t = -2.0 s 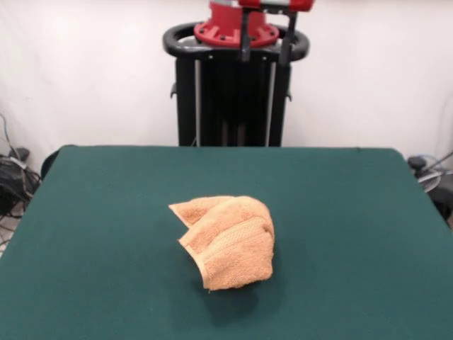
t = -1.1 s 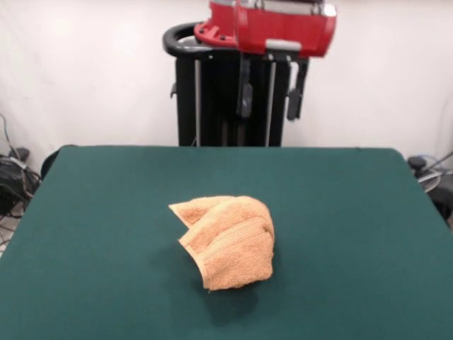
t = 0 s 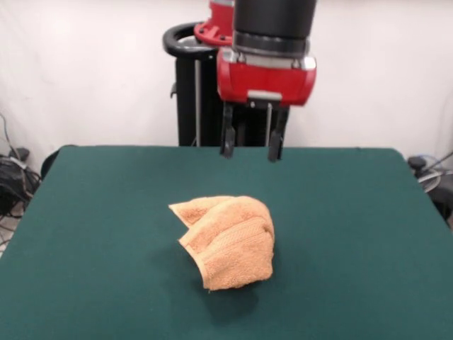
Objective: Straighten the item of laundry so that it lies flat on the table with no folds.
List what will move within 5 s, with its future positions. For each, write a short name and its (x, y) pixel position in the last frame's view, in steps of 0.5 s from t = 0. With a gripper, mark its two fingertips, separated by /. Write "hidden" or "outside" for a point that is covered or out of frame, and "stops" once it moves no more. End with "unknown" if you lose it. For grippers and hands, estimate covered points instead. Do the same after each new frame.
orange towel: (230, 239) (230, 239) (230, 239) (230, 239) (230, 239) (230, 239) (230, 239) (230, 240) (229, 244) (228, 249) (229, 256)
gripper: (271, 160)/(239, 158) (274, 127)/(244, 124) (262, 130)/(234, 128) (252, 138)/(227, 136) (255, 141)/(229, 139) (251, 155)/(224, 153) (250, 185)/(224, 183) (245, 197)/(220, 196) (242, 210)/(217, 208) (240, 213)/(215, 212) (239, 215)/(213, 214)

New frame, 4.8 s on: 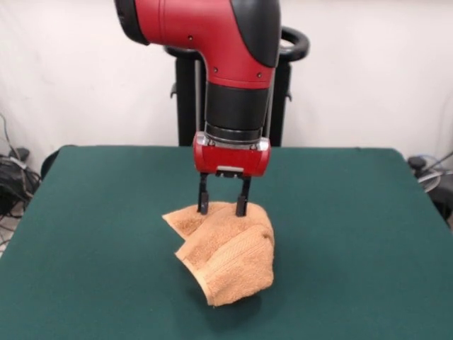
orange towel: (227, 250) (232, 265) (238, 281) (241, 292) (234, 291) (228, 289) (226, 286) (242, 280) (255, 275) (257, 279) (256, 271)
gripper: (240, 214)/(214, 213) (244, 223)/(218, 221) (256, 254)/(230, 253) (262, 276)/(235, 275) (254, 274)/(226, 273) (242, 269)/(229, 268) (229, 263)/(229, 263) (245, 258)/(245, 258) (273, 248)/(273, 248) (281, 225)/(281, 225) (286, 201)/(286, 201)

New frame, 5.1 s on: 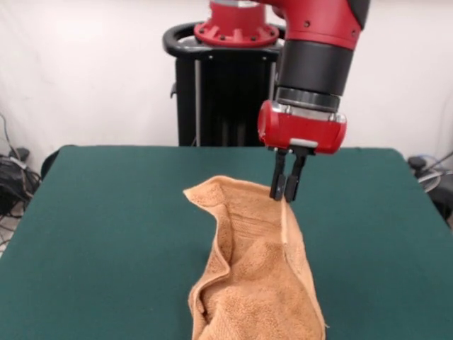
orange towel: (256, 271) (258, 271) (264, 275) (282, 269) (310, 262) (314, 254) (302, 261) (298, 264) stops
gripper: (286, 200)/(286, 200) (289, 199)/(289, 199) (303, 204)/(303, 204) (335, 199)/(335, 199) (362, 184)/(362, 184) (366, 176)/(366, 176) (361, 177)/(361, 177) (342, 177)/(342, 177) (341, 159)/(341, 159) (323, 147)/(323, 147) (300, 160)/(300, 160)

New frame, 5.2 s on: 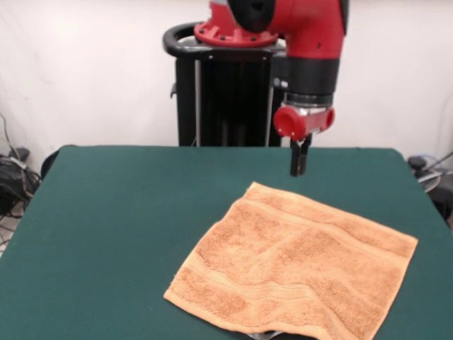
gripper: (300, 167)/(300, 167) (293, 179)/(293, 179) (273, 179)/(273, 179) (276, 175)/(263, 180) (273, 177)/(259, 181) (268, 180)/(255, 184) (269, 186)/(257, 189) (268, 189)/(256, 193) (268, 197)/(256, 202) (269, 197)/(257, 203) (268, 199)/(268, 199)

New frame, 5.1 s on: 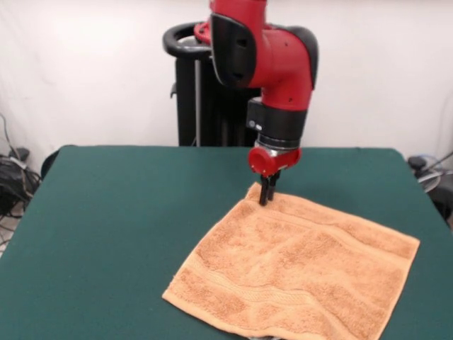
gripper: (268, 199)/(268, 199) (268, 200)/(268, 200) (269, 200)/(269, 200) (269, 200)/(269, 200) (268, 197)/(268, 197) (267, 194)/(267, 194) (262, 195)/(262, 195) (265, 191)/(265, 191) (273, 177)/(272, 180) (256, 171)/(252, 176) (247, 172)/(247, 172)

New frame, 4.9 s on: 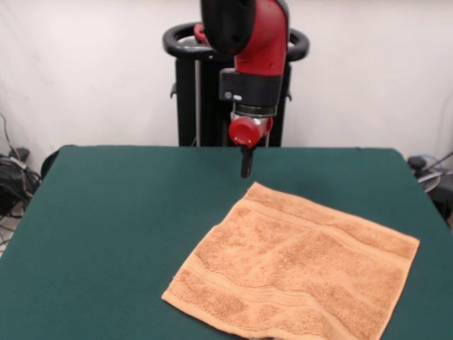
gripper: (247, 172)/(247, 172) (248, 171)/(248, 171) (252, 168)/(249, 172) (257, 169)/(253, 175) (255, 174)/(251, 180) (255, 182)/(251, 189) (261, 185)/(257, 192) (272, 185)/(270, 192) (279, 186)/(277, 193) (283, 187)/(282, 195) (282, 188)/(282, 195)

